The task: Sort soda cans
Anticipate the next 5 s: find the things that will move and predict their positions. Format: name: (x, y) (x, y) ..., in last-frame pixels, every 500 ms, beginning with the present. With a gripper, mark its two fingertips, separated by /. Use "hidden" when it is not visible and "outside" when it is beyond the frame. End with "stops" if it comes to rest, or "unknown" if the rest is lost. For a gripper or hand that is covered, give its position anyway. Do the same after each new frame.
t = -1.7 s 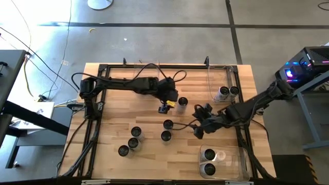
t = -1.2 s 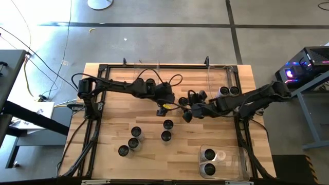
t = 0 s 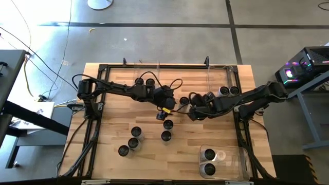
silver can with dark top: (184, 105) (184, 105) (185, 106) (186, 106) (186, 106) (187, 106) (187, 106) (189, 105) stops
robot's left gripper: (176, 104)/(173, 114) (181, 101)/(178, 111) (178, 105)/(174, 115) (181, 105)/(178, 115) (178, 103)/(176, 113) (183, 103)/(180, 114) (182, 103)/(179, 114) (184, 111)/(180, 121) (182, 101)/(181, 111) (186, 106)/(183, 117) (180, 105)/(178, 116)
robot's right gripper: (191, 106)/(198, 99) (185, 111)/(191, 104) (194, 107)/(201, 101) (189, 111)/(195, 103) (192, 113)/(198, 105) (190, 109)/(197, 102) (194, 113)/(200, 105) (197, 107)/(204, 100) (195, 113)/(201, 105) (198, 107)/(205, 100) (197, 112)/(203, 104)

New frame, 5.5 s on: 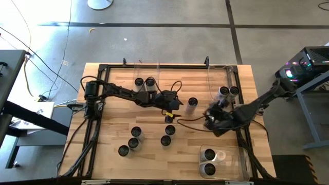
silver can with dark top: (191, 105) (191, 105) (191, 105) (191, 105) (191, 103) (189, 97) hidden (228, 81) (228, 82) stops
robot's left gripper: (183, 105)/(182, 116) (183, 101)/(182, 112) (169, 92)/(170, 104) (155, 89)/(160, 101) (143, 88)/(150, 99) (148, 95)/(154, 105) (155, 97)/(160, 109) stops
robot's right gripper: (202, 113)/(209, 105) (199, 111)/(205, 104) (193, 107)/(197, 98) (190, 108)/(192, 96) (188, 109)/(190, 98) (190, 87)/(193, 79) (218, 68)/(225, 62) (223, 74)/(230, 70) (226, 77)/(233, 74) (226, 78)/(233, 75) (225, 81)/(232, 78)

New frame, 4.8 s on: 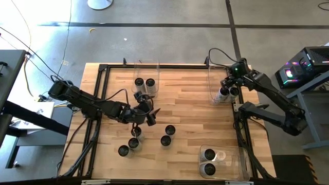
robot's right gripper: (226, 80)/(233, 77) (226, 80)/(233, 78) (225, 80)/(234, 78) (227, 76)/(236, 75) (224, 80)/(232, 78) (224, 82)/(231, 80) (225, 85)/(233, 83) (224, 86)/(231, 83) (222, 85)/(230, 82) (221, 76)/(229, 74) (205, 88)/(211, 80)

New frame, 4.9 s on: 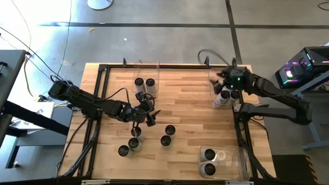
silver can with dark top: (228, 89) (228, 89) (228, 89) (228, 89) (228, 89) (228, 89) (228, 89) (228, 89) (228, 88) (227, 85) (227, 83)
silver can with dark top: (223, 98) (223, 98) (223, 98) (223, 98) (223, 98) (223, 98) (223, 98) (223, 98) (222, 96) (222, 93) (221, 91)
silver can with dark top: (232, 98) (232, 98) (232, 98) (232, 98) (232, 98) (232, 98) (232, 98) (232, 98) (232, 97) (231, 94) (231, 91)
robot's right gripper: (209, 80)/(215, 75) (201, 111)/(204, 102) (213, 116)/(217, 109) (213, 116)/(218, 109) (213, 116)/(218, 109) (217, 115)/(223, 108) (218, 114)/(224, 106) (214, 115)/(219, 107) (213, 112)/(218, 104) (214, 109)/(219, 100) (215, 105)/(220, 97)

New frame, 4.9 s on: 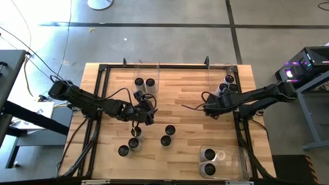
silver can with dark top: (170, 132) (170, 132) (170, 132) (170, 132) (170, 132) (170, 132) (170, 132) (170, 132) (170, 132) (166, 126) (158, 114)
robot's left gripper: (153, 97)/(158, 108) (153, 97)/(157, 108) (153, 97)/(157, 108) (153, 97)/(157, 108) (153, 97)/(157, 108) (144, 103)/(149, 114) (138, 111)/(141, 123) (143, 107)/(146, 119) (143, 104)/(147, 116) (144, 104)/(147, 116) (146, 103)/(149, 115)
robot's right gripper: (215, 106)/(220, 98) (214, 109)/(218, 101) (215, 108)/(215, 107) (217, 99)/(217, 99) (215, 100)/(215, 100) (199, 102)/(199, 102) (176, 123)/(176, 117) (176, 135)/(171, 123) (170, 137)/(166, 125) (168, 131)/(165, 123) (161, 112)/(159, 105)

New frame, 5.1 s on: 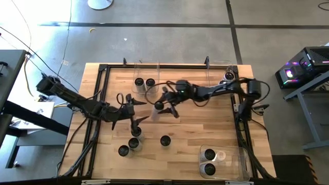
robot's left gripper: (147, 103)/(149, 116) (144, 103)/(146, 115) (145, 107)/(146, 119) (146, 107)/(146, 119) (150, 102)/(152, 113) (154, 102)/(156, 114) (156, 103)/(157, 115) (150, 104)/(153, 116) (154, 105)/(158, 115) (155, 103)/(159, 114) (157, 106)/(159, 115)
robot's right gripper: (158, 112)/(155, 105) (154, 115)/(151, 107) (153, 114)/(150, 104) (160, 111)/(157, 99) (175, 114)/(176, 102) (179, 116)/(182, 105) stops

